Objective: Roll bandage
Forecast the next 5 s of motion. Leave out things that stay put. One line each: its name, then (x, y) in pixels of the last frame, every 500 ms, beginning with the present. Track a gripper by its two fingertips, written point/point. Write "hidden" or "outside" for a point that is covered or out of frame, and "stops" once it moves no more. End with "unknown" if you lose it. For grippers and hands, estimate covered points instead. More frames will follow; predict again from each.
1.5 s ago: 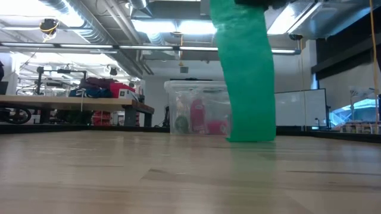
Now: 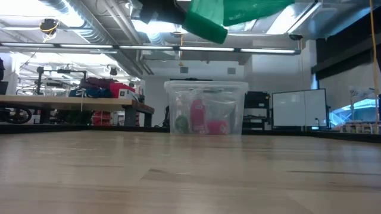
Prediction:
green bandage roll: (225, 13) (227, 16) (230, 19) (235, 15) (231, 19) (241, 18) (226, 21) (210, 32) (216, 38) (226, 32) (226, 31)
robot's left gripper: (190, 27)/(190, 27) (192, 17)/(192, 18) (202, 28)/(202, 29) (213, 12)/(212, 12) (199, 19)/(198, 20) outside outside outside outside outside outside
robot's right gripper: outside outside outside (197, 13)/(197, 13) (209, 21)/(210, 21) (208, 15)/(208, 16) (203, 12)/(203, 12) outside/(198, 9) outside outside/(213, 3) outside/(217, 7)

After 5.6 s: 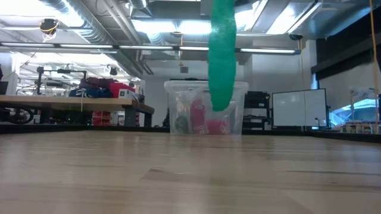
green bandage roll: (222, 46) (215, 52) (203, 55) (199, 52) (198, 67) (192, 67) (199, 65) (197, 61) (190, 65) stops
robot's right gripper: outside/(221, 2) outside outside outside/(230, 8) (209, 23)/(207, 38) (197, 49)/(197, 49) (203, 54)/(203, 54) (201, 28)/(199, 37) (245, 41)/(239, 53) (216, 58)/(215, 67) (208, 94)/(210, 95)

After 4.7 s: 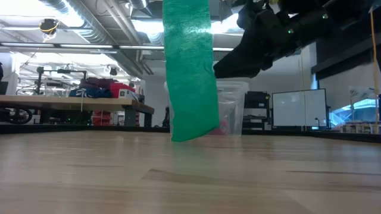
green bandage roll: (190, 65) (190, 65) (209, 51) (228, 37) (247, 23) (304, 18) (289, 21) hidden hidden (188, 7) hidden
robot's right gripper: (211, 70)/(212, 76) (199, 94)/(203, 95) (201, 103)/(203, 103) (207, 80)/(207, 80) outside outside outside outside outside outside outside

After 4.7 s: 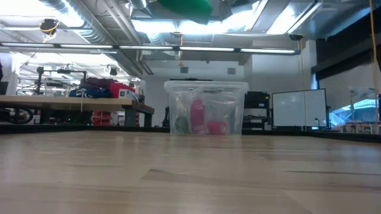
green bandage roll: (188, 7) hidden hidden hidden hidden (198, 8) (193, 4) hidden hidden hidden (198, 3)
robot's left gripper: (170, 1)/(170, 1) outside outside outside outside outside outside outside outside outside outside
robot's right gripper: outside outside outside outside (213, 5)/(213, 5) (202, 29)/(202, 29) (198, 2)/(198, 2) outside outside outside outside

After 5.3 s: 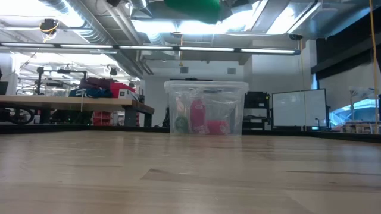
green bandage roll: (193, 8) hidden hidden hidden (191, 4) (183, 12) (189, 35) (212, 48) (198, 55) (170, 72) (169, 69)
robot's left gripper: outside outside outside outside outside (157, 20)/(156, 20) (160, 39)/(160, 39) (163, 27)/(163, 28) (163, 29)/(163, 29) (165, 21)/(165, 21) outside
robot's right gripper: outside outside (194, 9)/(194, 9) (192, 14)/(192, 18) outside/(193, 7) outside outside (264, 51)/(268, 59) (225, 28)/(228, 35) (239, 48)/(233, 52) (224, 101)/(222, 102)

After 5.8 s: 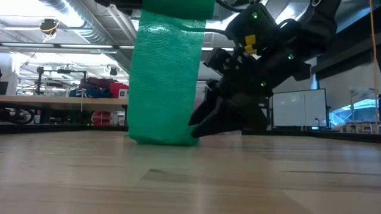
green bandage roll: (169, 65) (167, 65) (166, 65) (166, 65) (162, 69) (157, 75) (151, 80) (151, 80) (151, 80) (149, 85) (143, 83)
robot's left gripper: (161, 3)/(160, 3) (160, 3)/(160, 2) (161, 3)/(160, 2) (137, 8)/(136, 8) (108, 45)/(107, 44) (121, 46)/(120, 45) (122, 46)/(121, 45) (122, 46)/(121, 46) (122, 46)/(121, 46) (104, 54)/(103, 53) (92, 53)/(91, 52)
robot's right gripper: (192, 134)/(188, 124) (190, 140)/(187, 134) (182, 129)/(182, 127) (216, 133)/(216, 133) (244, 141)/(245, 140) (232, 130)/(233, 128) (214, 119)/(210, 116) (207, 138)/(206, 136) (208, 141)/(208, 140) (224, 117)/(224, 117) (246, 114)/(246, 112)

